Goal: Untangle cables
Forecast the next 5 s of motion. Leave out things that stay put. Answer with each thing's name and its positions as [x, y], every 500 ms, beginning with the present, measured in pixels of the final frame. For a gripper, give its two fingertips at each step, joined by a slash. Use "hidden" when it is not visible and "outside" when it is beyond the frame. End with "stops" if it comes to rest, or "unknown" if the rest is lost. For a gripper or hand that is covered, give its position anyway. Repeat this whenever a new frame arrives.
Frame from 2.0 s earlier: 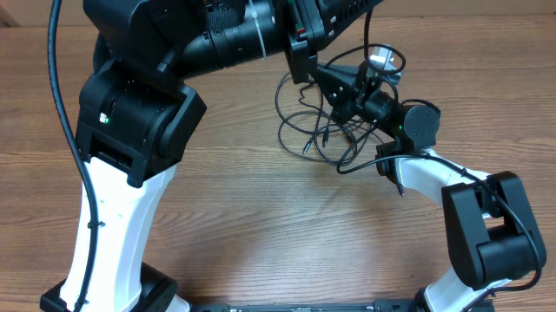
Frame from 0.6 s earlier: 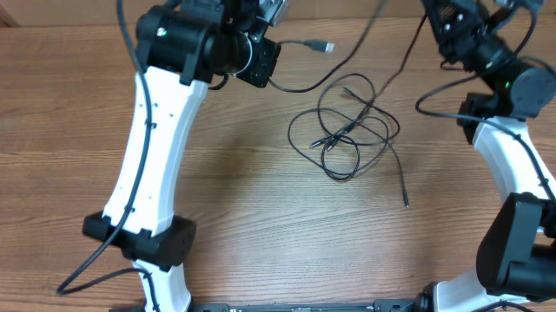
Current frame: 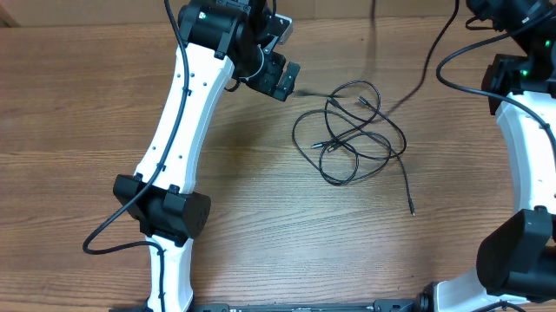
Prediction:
black cable 1: [391, 56] [453, 45] [465, 54] [458, 45] [441, 38] [441, 40] [460, 56] [473, 74] [480, 85] stops
robot's right gripper: outside outside outside outside outside outside outside outside [532, 101]/outside [522, 127]/outside [498, 127]/[537, 133]

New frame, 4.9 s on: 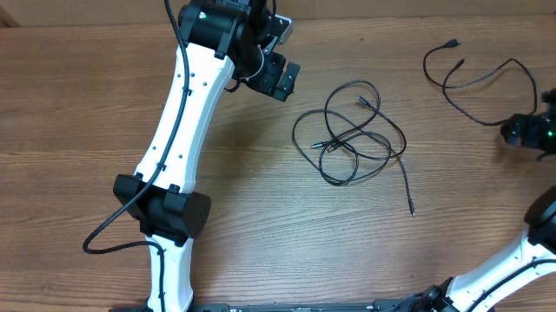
black cable 1: [480, 85] [480, 85] [477, 79] [463, 52] [457, 44] stops
robot's right gripper: [505, 128]/[544, 135] [489, 136]/[527, 140] [489, 119]/[527, 120] [452, 71]/[487, 70] [446, 69]/[481, 70] [463, 64]/[502, 68] [417, 66]/[442, 75] [362, 94]/[393, 107] [325, 123]/[357, 135] [305, 145]/[337, 155] [307, 143]/[335, 153]

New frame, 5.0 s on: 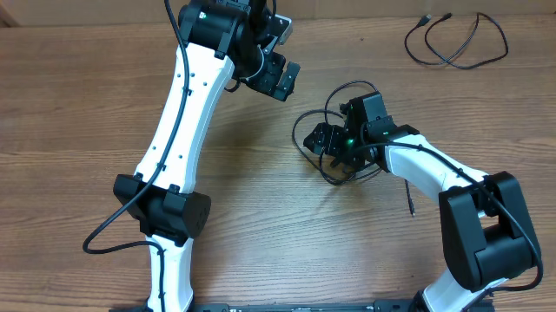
black cable 2: [342, 149] [342, 149] [342, 149] [342, 146] [348, 115] [360, 69] [371, 59] [368, 60] [363, 62] [365, 65] [372, 69]
black cable 3: [368, 133] [368, 133] [368, 133] [368, 133] [368, 128] [370, 120] [376, 111] [372, 112] [367, 114] [365, 116] [365, 118]
robot's left gripper: [250, 75]/[291, 90] [250, 75]/[291, 90] [250, 75]/[291, 90] [250, 75]/[291, 90] [250, 75]/[291, 90] [250, 75]/[291, 90] [250, 75]/[291, 90] [250, 75]/[291, 90] [251, 71]/[292, 86] [258, 44]/[300, 60] [313, 69]/[328, 95]
robot's right gripper: [307, 143]/[335, 153] [303, 151]/[327, 158] [313, 154]/[322, 157] [321, 157]/[321, 157] [342, 70]/[342, 70] [364, 15]/[364, 15] outside outside outside outside outside

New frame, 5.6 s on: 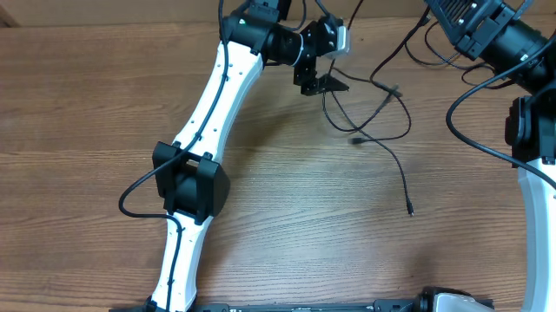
black cable 2: [381, 74] [376, 66] [371, 59] [367, 65] [360, 78] [335, 91] [308, 105] [303, 116] stops
black cable 3: [365, 121] [332, 118] [298, 114] [261, 105] [236, 101] [232, 106] stops
robot's left gripper: [351, 49]/[349, 87] [348, 83]/[348, 84] [256, 72]/[256, 72] [194, 64]/[194, 64] [162, 53]/[163, 52] [164, 67]/[165, 67] [178, 67]/[178, 67] stops
robot's right gripper: outside outside outside outside outside [356, 47]/[356, 47] [297, 85]/[297, 85] [284, 89]/[319, 98] [342, 76]/[378, 88] [360, 92]/[395, 102] [364, 107]/[395, 116]

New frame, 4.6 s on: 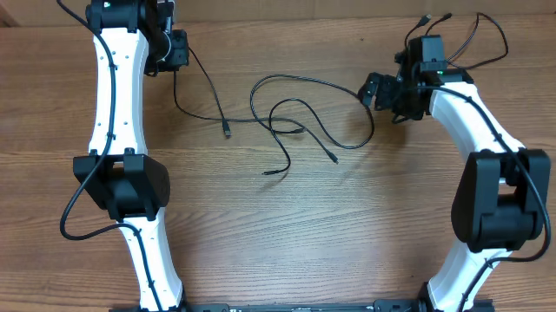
black cable 2: [306, 120] [306, 120] [306, 120] [299, 116] [302, 106] [317, 87] [358, 74] [387, 59] [437, 71] [442, 74] [451, 77]
black cable 3: [235, 109] [235, 109] [235, 109] [235, 109] [236, 108] [238, 106] [240, 101] [240, 99] [225, 96] stops
robot's left gripper: [179, 66]/[179, 66] [179, 66]/[179, 66] [179, 66]/[179, 66] [179, 66]/[179, 66] [179, 66]/[180, 66] [179, 66]/[180, 66] [179, 67]/[180, 67] [179, 67]/[179, 67] [150, 68]/[150, 67] [151, 67]/[152, 67] [163, 64]/[164, 64]
robot's right gripper: [362, 95]/[396, 106] [362, 111]/[393, 119] [356, 116]/[381, 123] [350, 122]/[362, 126] [357, 121]/[357, 121] [382, 30]/[382, 30] outside outside outside outside outside

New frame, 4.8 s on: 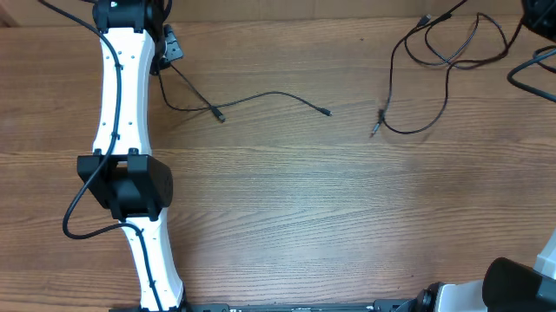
black cable 2: [439, 74] [469, 82] [480, 95] [500, 103] [516, 112] stops
black cable 3: [224, 96] [228, 97] [241, 97] [250, 97] [253, 97] [265, 93] [278, 88] [290, 93] [288, 102] [288, 107] [296, 110]
robot's left gripper: [159, 66]/[159, 66] [171, 67]/[171, 67] [194, 69]/[194, 69] [227, 70]/[227, 70] [235, 70]/[236, 70] [237, 69]/[237, 69] [271, 68]/[271, 68] [292, 85]/[292, 85] [282, 99]/[282, 99] [287, 96]/[287, 96] [294, 92]/[294, 97]
robot's right gripper: outside [536, 16]/[536, 16] outside outside outside outside [469, 36]/[493, 50] [364, 66]/[385, 49] [328, 91]/[337, 59] [306, 103]/[308, 76] [304, 91]/[304, 91]

